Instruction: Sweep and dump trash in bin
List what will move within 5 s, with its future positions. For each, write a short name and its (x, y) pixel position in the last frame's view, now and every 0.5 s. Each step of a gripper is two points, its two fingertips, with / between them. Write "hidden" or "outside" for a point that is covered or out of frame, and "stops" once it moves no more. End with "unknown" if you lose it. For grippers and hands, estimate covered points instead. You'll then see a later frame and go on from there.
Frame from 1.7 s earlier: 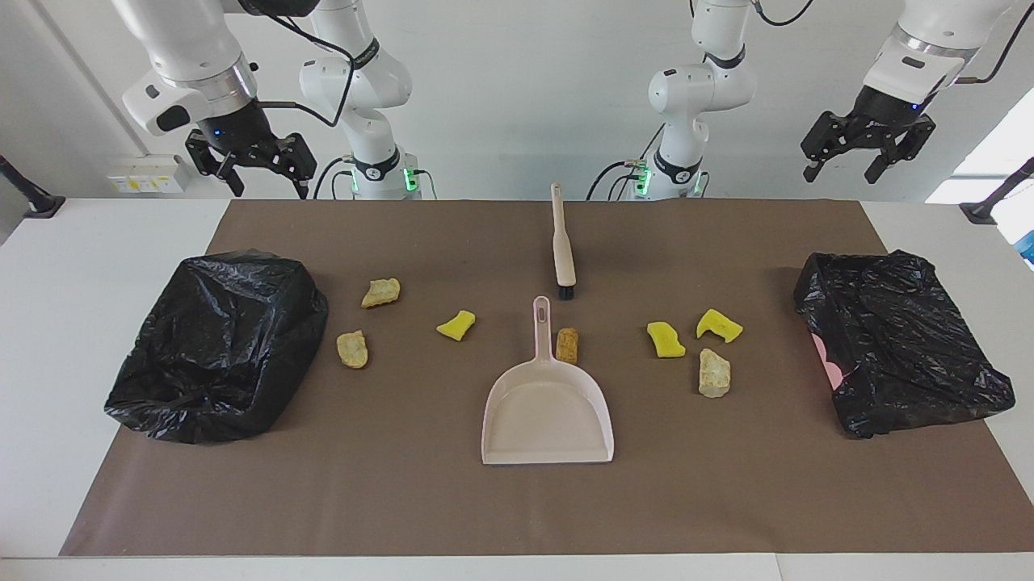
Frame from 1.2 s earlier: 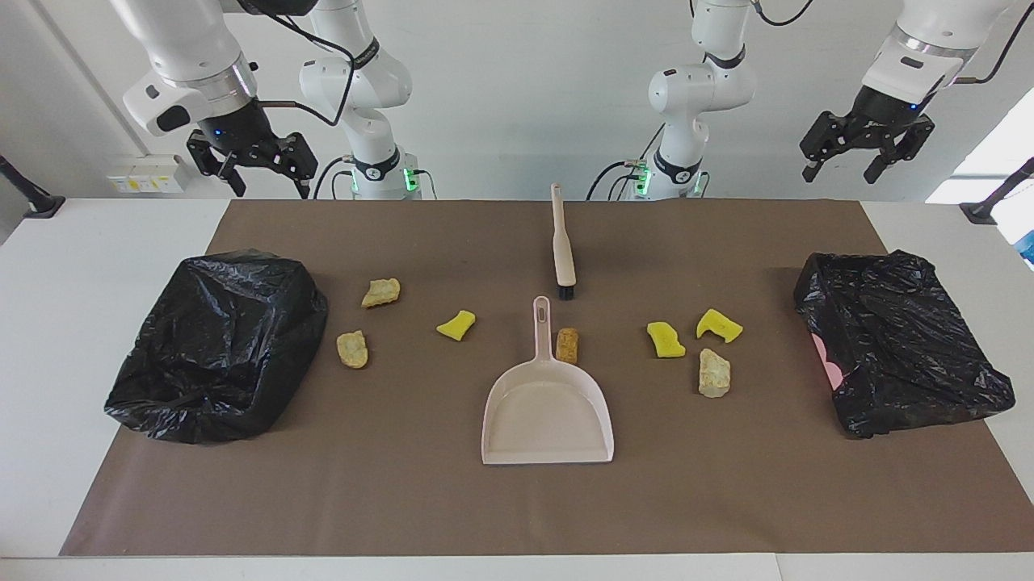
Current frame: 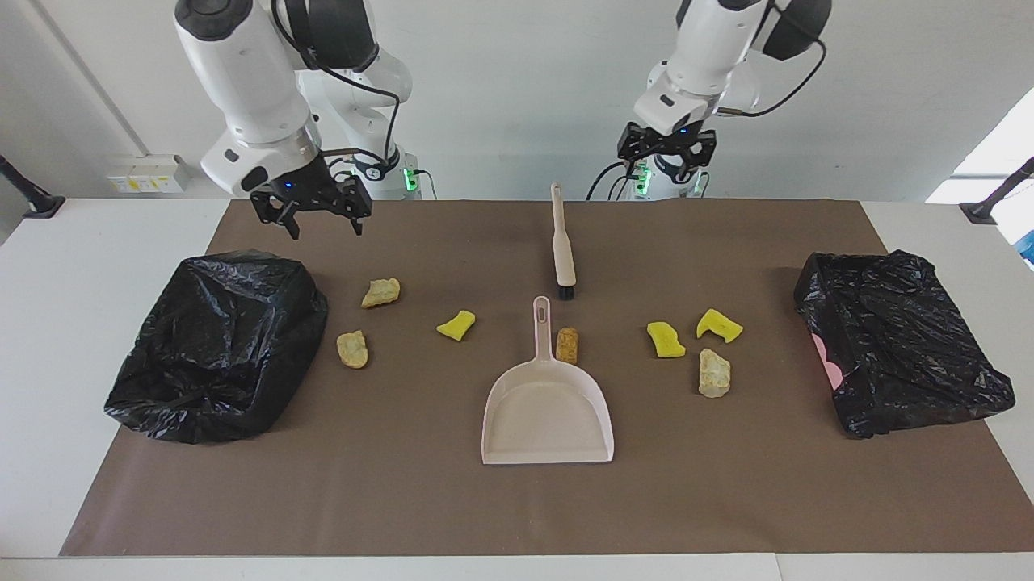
pale pink dustpan: (546, 403) (546, 403) (546, 403) (546, 403) (546, 403) (546, 403) (546, 403) (549, 404) (550, 406) (571, 397) (581, 367)
beige hand brush: (562, 247) (562, 247) (562, 247) (562, 247) (568, 247) (599, 248) (656, 261) (724, 276) (766, 293) (772, 301) (750, 306)
robot's left gripper: (634, 172)/(683, 176) (548, 187)/(589, 188) (533, 212)/(570, 210) (543, 217)/(577, 216) (549, 210)/(559, 211) (583, 204)/(594, 203) (636, 214)/(647, 212) (708, 237)/(718, 234) (741, 265)/(751, 261) (735, 267)/(745, 263) (708, 273)/(719, 270)
robot's right gripper: (297, 234)/(355, 230) (385, 294)/(438, 285) (465, 313)/(514, 305) (501, 320)/(547, 315) (509, 337)/(555, 332) (521, 337)/(563, 332) (527, 336)/(561, 332) (533, 336)/(548, 334) (531, 334)/(546, 333) (532, 328)/(544, 320) (516, 331)/(521, 318)

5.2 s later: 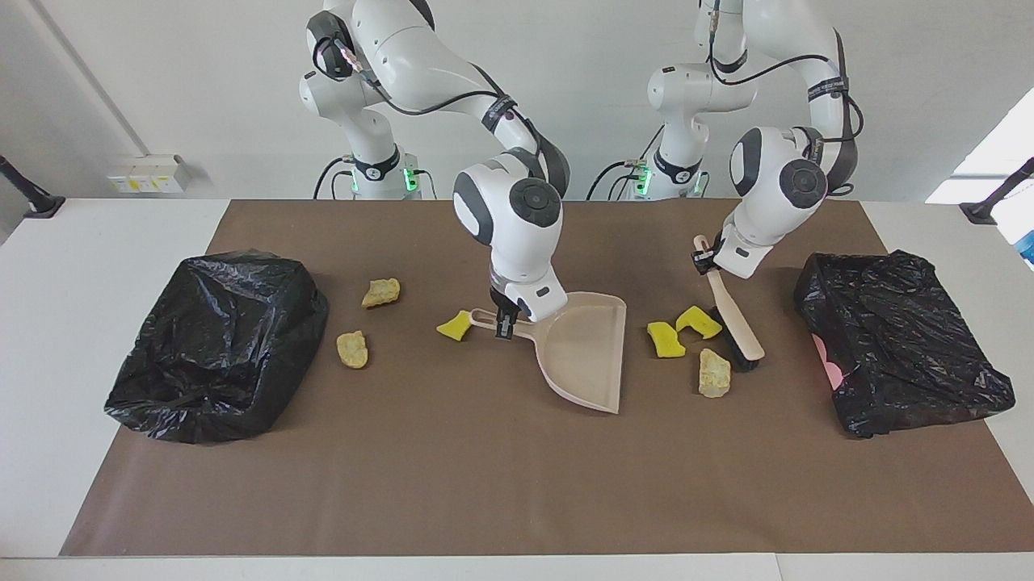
pale pink dustpan: (575, 347) (557, 340) (553, 330) (567, 337) stops
beige hand brush: (732, 310) (729, 311) (745, 309) (746, 329) (707, 325) (657, 311) (614, 310) (655, 319) (680, 357) (642, 349) (635, 311)
yellow sponge piece: (664, 339) (664, 339) (664, 339) (664, 339) (660, 338) (623, 331) (580, 336) (575, 336) (575, 336) (574, 336) (552, 323)
yellow sponge piece: (698, 323) (686, 324) (682, 324) (682, 324) (675, 323) (630, 306) (598, 299) stops
large pastry piece: (714, 373) (713, 374) (713, 374) (711, 375) (690, 376) (647, 377) (638, 373) (638, 373) (638, 373) (615, 352) (588, 325)
robot's left gripper: (702, 272)/(712, 270) (687, 275)/(698, 273) (714, 268)/(725, 266) (725, 288)/(736, 287) (686, 285)/(697, 285) (638, 274)/(649, 275) (596, 264)/(607, 266) (644, 271)/(656, 274) (680, 322)/(692, 324) (648, 304)/(660, 307) (621, 264)/(632, 265)
robot's right gripper: (502, 336)/(505, 323) (486, 333)/(488, 320) (486, 320)/(486, 307) (499, 331)/(499, 318) stops

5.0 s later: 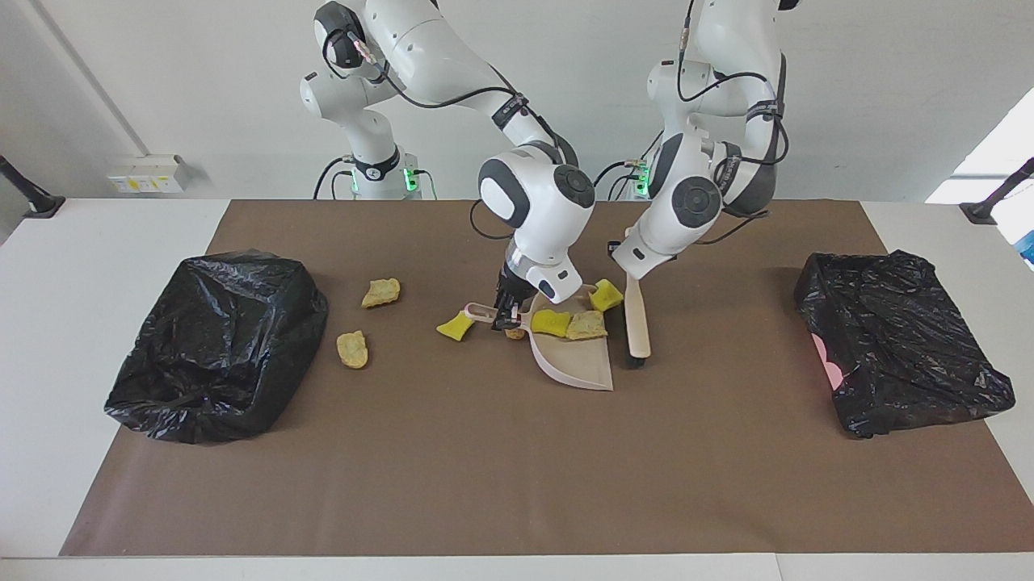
pale pink dustpan: (564, 334) (560, 334) (561, 332) (561, 332) (561, 334) (506, 320) (383, 315) (247, 318) (169, 314) (145, 303) (128, 291)
beige hand brush: (635, 310) (641, 280) (613, 270) (604, 274) (624, 279) (606, 254) (568, 253) (551, 255) (546, 253) stops
yellow sponge piece: (551, 323) (547, 323) (548, 324) (549, 327) (548, 329) (492, 316) (371, 311) (237, 314) (161, 309) (156, 302) (174, 313)
yellow sponge piece: (604, 295) (602, 295) (586, 301) (580, 307) (588, 306) (543, 288) (428, 280) (301, 287) (227, 291) (213, 289) (213, 294)
large pastry piece: (586, 324) (583, 324) (583, 329) (583, 335) (583, 336) (531, 322) (413, 317) (278, 322) (205, 323) (216, 320) (254, 321)
robot's left gripper: (623, 263)/(634, 264) (635, 228)/(646, 226) (588, 220)/(598, 219) (584, 235)/(594, 235) (616, 228)/(627, 228) (590, 205)/(600, 204) (546, 218)/(556, 218) (536, 222)/(546, 221) (528, 220)/(542, 219) (535, 233)/(572, 228) (614, 272)/(653, 264)
robot's right gripper: (496, 329)/(496, 316) (491, 330)/(491, 317) (494, 327)/(494, 314) (493, 328)/(493, 316) (484, 328)/(485, 315) (423, 313)/(425, 299) (301, 317)/(304, 302) (144, 310)/(152, 294) (48, 293)/(57, 278) (26, 264)/(32, 249) (18, 268)/(22, 251)

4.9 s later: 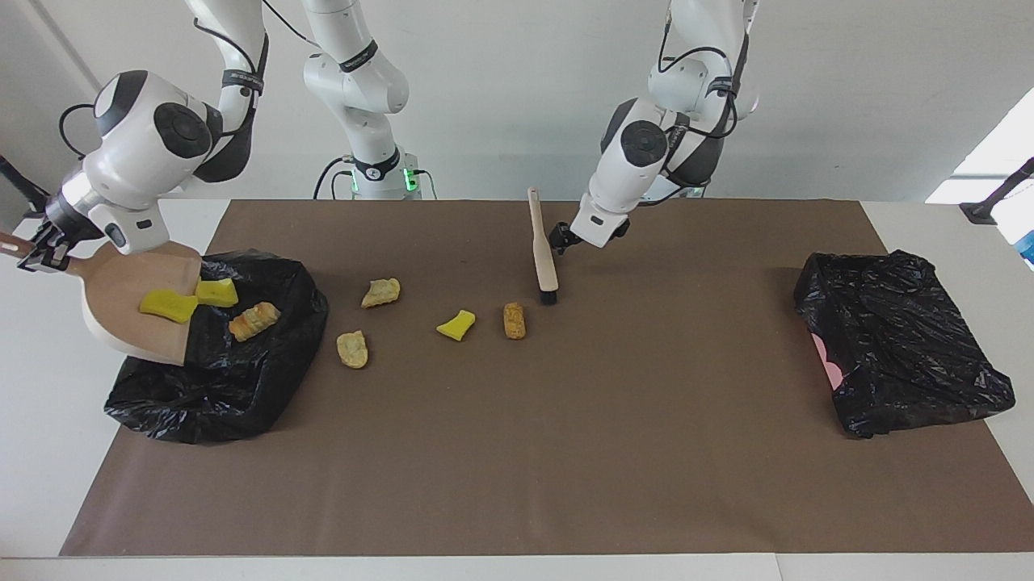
pale pink dustpan: (132, 295) (113, 277) (150, 270) (244, 282) (328, 309) (402, 341) (446, 360) (500, 391) (532, 408) (547, 416) (548, 416)
yellow sponge piece: (170, 303) (188, 344) stops
robot's left gripper: (587, 264)/(626, 257) (686, 270)/(727, 263) (741, 248)/(788, 241) (767, 222)/(820, 216) (778, 222)/(832, 218) stops
robot's right gripper: (23, 268)/(27, 252) outside/(2, 229) (38, 240)/(43, 225) (145, 263)/(153, 250) (276, 273)/(288, 262) (368, 289)/(382, 281) (425, 293)/(441, 289) (488, 320)/(504, 318) (531, 341)/(546, 341) (529, 345)/(560, 345) (521, 327)/(568, 326)

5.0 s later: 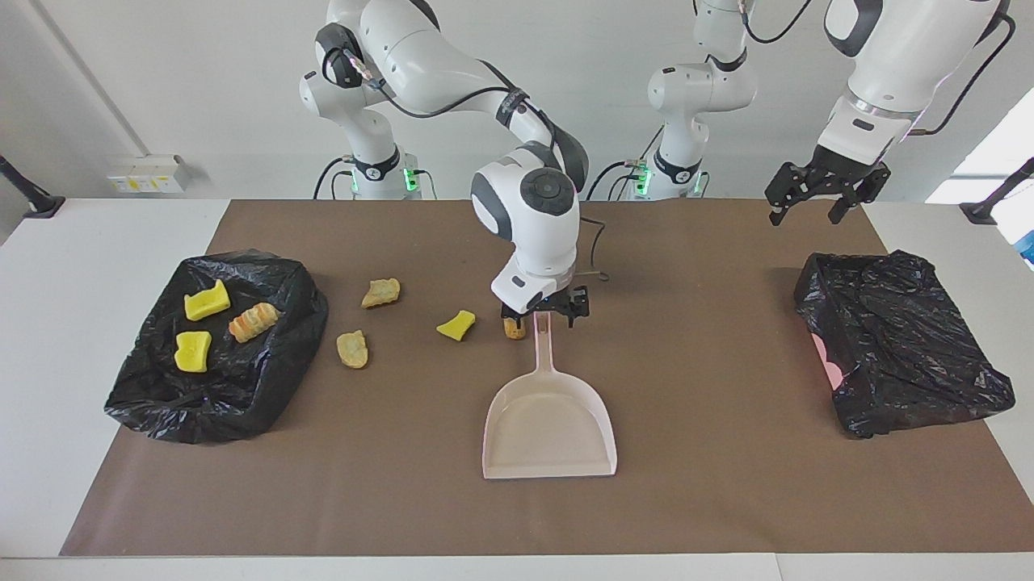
pale pink dustpan: (548, 416) (548, 416) (548, 416) (548, 416) (548, 416) (548, 416) (550, 416) (572, 404) (595, 379) (595, 338) (584, 312)
beige hand brush: hidden hidden (543, 252) (543, 252) (543, 252) (541, 252) (526, 250) (491, 263) (447, 282) (382, 274) (363, 256)
robot's left gripper: (777, 222)/(832, 220) (748, 260)/(805, 262) (641, 299)/(694, 307) (556, 337)/(604, 345) (528, 347)/(574, 353) (535, 349)/(567, 353) (547, 349)/(562, 351) (595, 341)/(610, 346) (643, 316)/(656, 326) (658, 296)/(665, 309) (636, 280)/(642, 292)
robot's right gripper: (521, 324)/(568, 324) (523, 257)/(566, 255) (523, 229)/(562, 226) (519, 219)/(557, 218) (525, 219)/(543, 218) (531, 217)/(542, 217) (508, 210)/(520, 211) (470, 226)/(482, 227) (450, 240)/(462, 242) (393, 227)/(404, 231) (382, 213)/(391, 219)

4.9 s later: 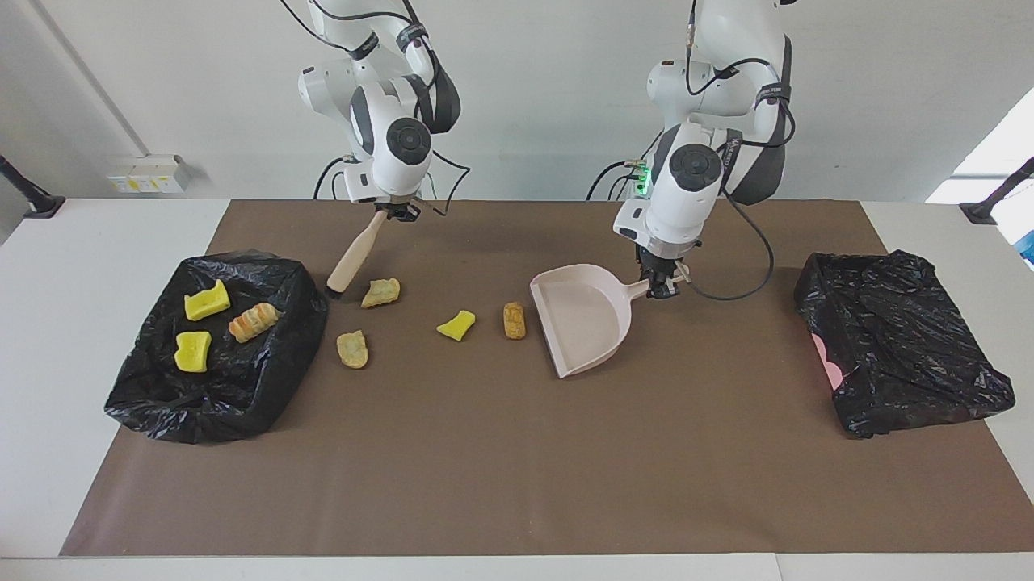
beige hand brush: (355, 252) (387, 268) (431, 281) (457, 289) (495, 293) (489, 303) (391, 318) (325, 321) (350, 323) (467, 304) (517, 296)
small brown bread roll: (514, 321) (514, 321) (514, 321) (514, 321) (559, 308) (590, 299) stops
yellow sponge piece: (456, 326) (456, 326) (468, 331) (476, 337) (536, 341) (577, 344) (577, 344) (578, 344) (578, 344) (579, 345) (586, 349)
pale bread chunk: (381, 292) (396, 297) (444, 309) (471, 318) (524, 316) (561, 315) (563, 315) (564, 316) (564, 316) (572, 314) (583, 315)
oval bread chunk: (352, 349) (352, 349) (352, 349) (352, 349) (352, 349) (352, 349) (352, 349) (353, 349) (369, 350) (490, 333) (562, 325)
robot's right gripper: (380, 211)/(390, 217) (405, 227)/(415, 232) (453, 242)/(464, 245) (511, 260)/(522, 259) (520, 252)/(531, 249) (429, 265)/(442, 265) (334, 272)/(348, 274) (343, 275)/(355, 278) (413, 270)/(424, 270) (492, 258)/(503, 255) (502, 255)/(514, 252)

